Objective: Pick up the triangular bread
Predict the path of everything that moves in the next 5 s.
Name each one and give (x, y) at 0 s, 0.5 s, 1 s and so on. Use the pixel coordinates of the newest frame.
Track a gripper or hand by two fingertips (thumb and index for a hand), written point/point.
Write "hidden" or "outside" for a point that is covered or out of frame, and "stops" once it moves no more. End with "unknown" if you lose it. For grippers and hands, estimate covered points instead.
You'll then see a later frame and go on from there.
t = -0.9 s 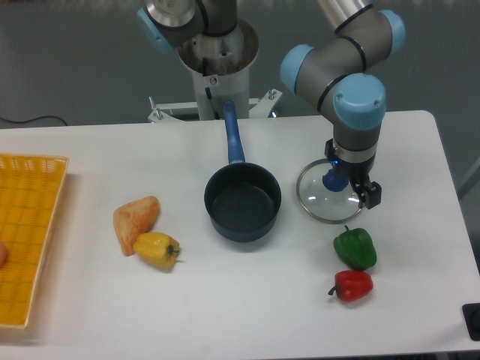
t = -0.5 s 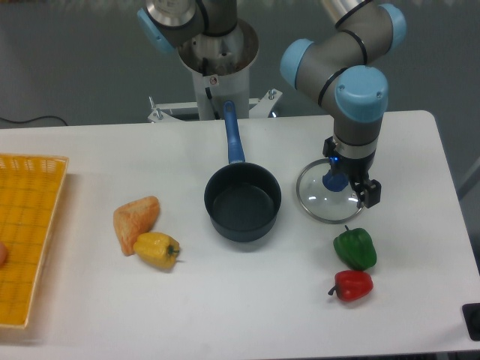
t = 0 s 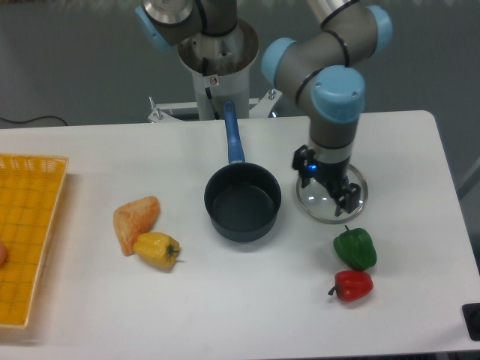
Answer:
triangular bread: (135, 222) (135, 222) (135, 222) (135, 222) (135, 222) (135, 222) (135, 222) (135, 222) (137, 222) (141, 219) (163, 209)
dark saucepan with blue handle: (242, 194) (242, 194) (242, 194) (242, 194) (242, 194) (243, 195) (257, 236) (233, 356) hidden (237, 350) (264, 316)
black robot gripper: (305, 184)/(344, 211) (261, 203)/(307, 221) (201, 208)/(245, 225) (139, 210)/(181, 226) (112, 211)/(146, 223) (113, 212)/(148, 224) (115, 214)/(150, 226) (115, 214)/(150, 227) (124, 215)/(144, 223) (129, 213)/(149, 221) (154, 201)/(173, 210)
human hand: outside outside outside outside (219, 321)/(234, 296) (228, 264)/(238, 246) (243, 279)/(253, 270) outside outside outside outside

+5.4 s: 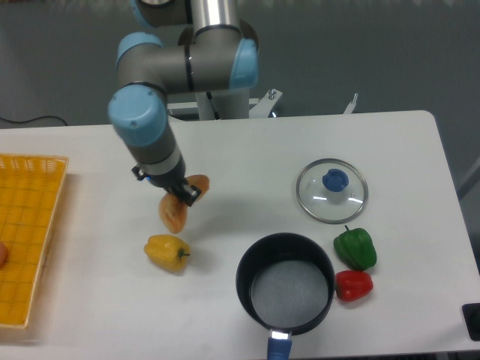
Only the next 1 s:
triangular bread: (181, 202) (194, 195) (203, 191)
dark saucepan with blue handle: (285, 289) (290, 266) (294, 250)
black robot gripper: (173, 193)/(192, 202) (189, 186)/(208, 194) (200, 181)/(218, 189)

